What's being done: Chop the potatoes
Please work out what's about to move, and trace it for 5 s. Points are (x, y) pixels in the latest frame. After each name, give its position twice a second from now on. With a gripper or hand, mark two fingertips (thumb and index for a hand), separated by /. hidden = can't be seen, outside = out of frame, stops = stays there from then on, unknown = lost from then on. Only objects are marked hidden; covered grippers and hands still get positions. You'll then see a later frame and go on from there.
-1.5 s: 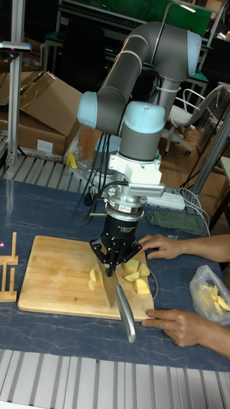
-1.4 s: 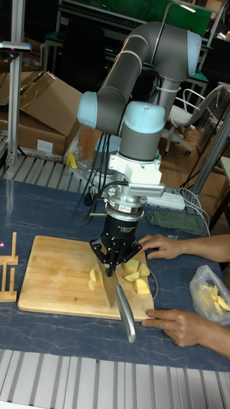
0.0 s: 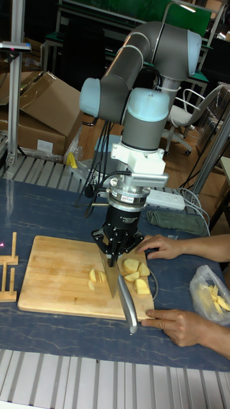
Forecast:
steel cleaver: (117, 282) (117, 284) (116, 286) (115, 288) (115, 289) (115, 289) (117, 288) (118, 288) stops
black two-finger gripper: (110, 267)/(112, 266) (109, 269)/(112, 269) (109, 271)/(111, 271) (109, 273)/(111, 273) (109, 274)/(111, 273) (109, 274)/(111, 274) (110, 273)/(112, 273) stops

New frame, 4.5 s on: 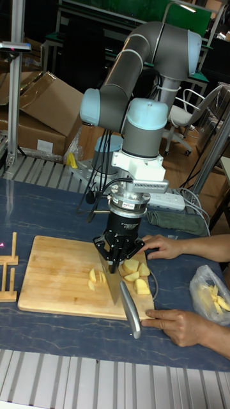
steel cleaver: (119, 288) (119, 288) (118, 289) (117, 290) (117, 287) (116, 281) (118, 284) (119, 287) stops
black two-finger gripper: (111, 273)/(114, 272) (111, 273)/(114, 273) (111, 274)/(113, 274) (110, 275)/(112, 275) (109, 272)/(112, 272) (108, 266)/(111, 265) (110, 268)/(112, 268) (112, 272)/(114, 272) (111, 273)/(114, 273) stops

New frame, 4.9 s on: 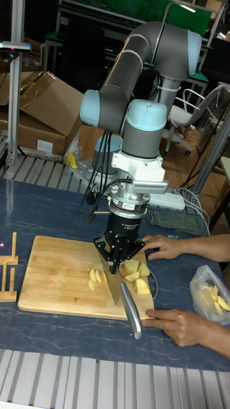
steel cleaver: (120, 289) (120, 289) (120, 290) (120, 291) (121, 288) (123, 286) (125, 283) (126, 285) (125, 286) (125, 287) (124, 288)
black two-finger gripper: (112, 274)/(115, 273) (112, 274)/(115, 274) (112, 275)/(115, 275) (112, 276)/(115, 276) (114, 274)/(116, 273) (115, 271)/(118, 271) (117, 269)/(119, 268) (117, 270)/(120, 270) (117, 272)/(119, 271) (116, 273)/(119, 273) (116, 274)/(119, 274)

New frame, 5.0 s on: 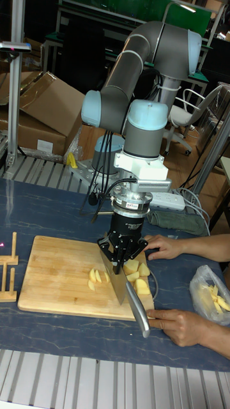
thin potato slice: (107, 277) (107, 277) (107, 277) (106, 276) (105, 274) (105, 273) (107, 272) (108, 271) (108, 273) stops

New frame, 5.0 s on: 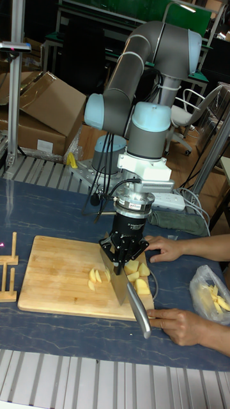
steel cleaver: (125, 289) (124, 289) (123, 289) (124, 288) (126, 286) (128, 285) (128, 287) (128, 289) (127, 288) (124, 285) (120, 282)
thin potato slice: (107, 274) (106, 274) (105, 274) (105, 274) (108, 272) (110, 270) (109, 272) (109, 274) (108, 273) (104, 269) (101, 266)
thin potato slice: (109, 276) (108, 275) (107, 275) (107, 273) (109, 271) (111, 269) (111, 270) (111, 272) (110, 271) (106, 268) (103, 264)
small potato piece: hidden hidden hidden hidden hidden (109, 277) (109, 277) (109, 277) (107, 277) (104, 277) (101, 277)
black two-finger gripper: (117, 275)/(120, 275) (116, 275)/(119, 275) (115, 275)/(117, 275) (115, 275)/(118, 275) (117, 273)/(120, 273) (120, 272)/(122, 271) (120, 274)/(122, 273) (119, 276)/(122, 275) (118, 275)/(121, 275) (115, 272)/(117, 272) (111, 269)/(114, 269)

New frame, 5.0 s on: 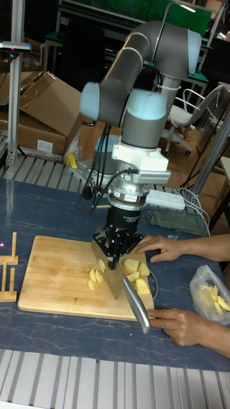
steel cleaver: (120, 282) (119, 280) (119, 282) (122, 283) (126, 286) (128, 288) (127, 290) (127, 291) (127, 292) (127, 293) (126, 291)
thin potato slice: (101, 266) (100, 262) (101, 261) (105, 261) (111, 261) (114, 261) (114, 262) hidden hidden hidden hidden
thin potato slice: (103, 264) (102, 260) (103, 259) (107, 259) (113, 259) (115, 260) (115, 261) hidden hidden hidden hidden
black two-finger gripper: (111, 269)/(114, 269) (110, 266)/(113, 266) (111, 266)/(114, 266) (114, 267)/(117, 267) (119, 268)/(122, 268) (121, 270)/(123, 269) (120, 272)/(123, 271) (120, 273)/(123, 273) (120, 274)/(123, 274) (120, 275)/(123, 275) (119, 273)/(122, 273)
hand on the left: (150, 260)/(137, 251) (150, 260)/(137, 251) (150, 259)/(137, 251) (149, 258)/(137, 251) (149, 257)/(138, 250) stops
hand on the right: (159, 316)/(147, 313) (159, 316)/(147, 313) (157, 311)/(147, 313) (154, 316)/(143, 316) (150, 327)/(136, 322) (138, 317)/(128, 306) (120, 294)/(119, 276) (117, 285)/(117, 268) (119, 281)/(116, 265) (120, 277)/(115, 262) (119, 289)/(113, 280)

